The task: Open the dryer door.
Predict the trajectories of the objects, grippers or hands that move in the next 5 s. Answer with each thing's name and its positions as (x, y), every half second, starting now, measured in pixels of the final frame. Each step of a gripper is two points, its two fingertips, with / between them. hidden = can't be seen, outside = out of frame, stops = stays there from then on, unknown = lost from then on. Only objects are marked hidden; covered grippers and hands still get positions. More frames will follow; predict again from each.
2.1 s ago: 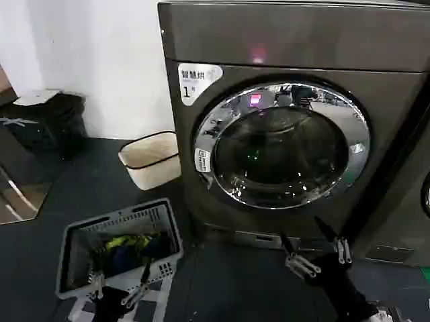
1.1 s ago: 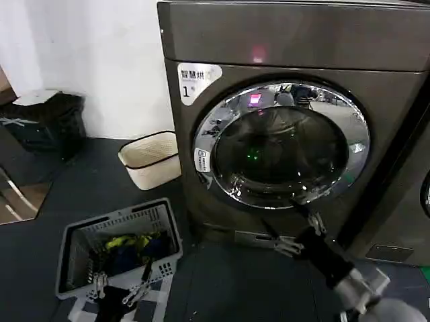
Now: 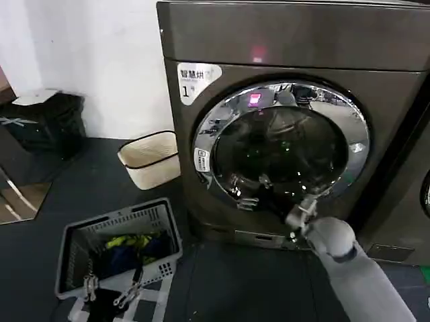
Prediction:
round chrome-rimmed glass dryer door: (282, 145) (282, 145) (282, 145) (280, 150) (280, 162) (285, 175) (288, 181) (290, 183) (293, 187) (296, 193) (314, 203)
left gripper: (90, 254)/(142, 260) (91, 254)/(142, 260) (91, 253)/(139, 258) (89, 251)/(128, 254) (75, 226)/(115, 223) (102, 197)/(128, 204) (135, 184)/(155, 196) (173, 178)/(186, 195) (203, 182)/(214, 204) (232, 188)/(242, 215) (263, 196)/(273, 228)
right gripper: (222, 195)/(248, 169) (203, 183)/(226, 161) (196, 180)/(216, 160) (198, 194)/(216, 168) (209, 228)/(214, 191) (222, 255)/(226, 211) (241, 270)/(246, 226) (266, 277)/(272, 237) outside outside outside

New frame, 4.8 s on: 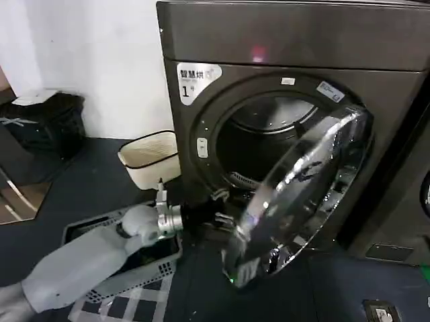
round chrome-rimmed glass dryer door: (298, 196) (337, 213) (373, 225) (398, 227) (408, 227) (417, 226) (423, 225) (426, 224) stops
left gripper: (250, 192)/(258, 222) (284, 202)/(296, 238) (317, 215)/(332, 253) (348, 223)/(363, 261) (373, 220)/(390, 258) (390, 217)/(409, 255) (395, 210)/(414, 246) (383, 200)/(401, 234) (332, 189)/(346, 221) (277, 185)/(290, 214) (219, 195)/(230, 222)

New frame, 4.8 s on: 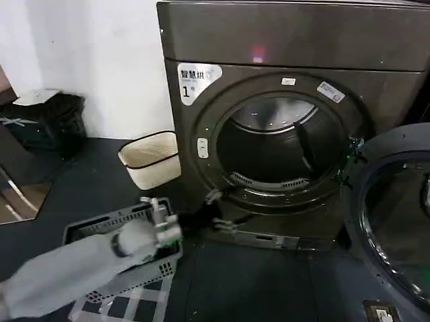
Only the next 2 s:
left gripper: (241, 188)/(255, 215) (187, 206)/(193, 234) (134, 225)/(132, 254) (119, 226)/(116, 255) (104, 228)/(100, 256)

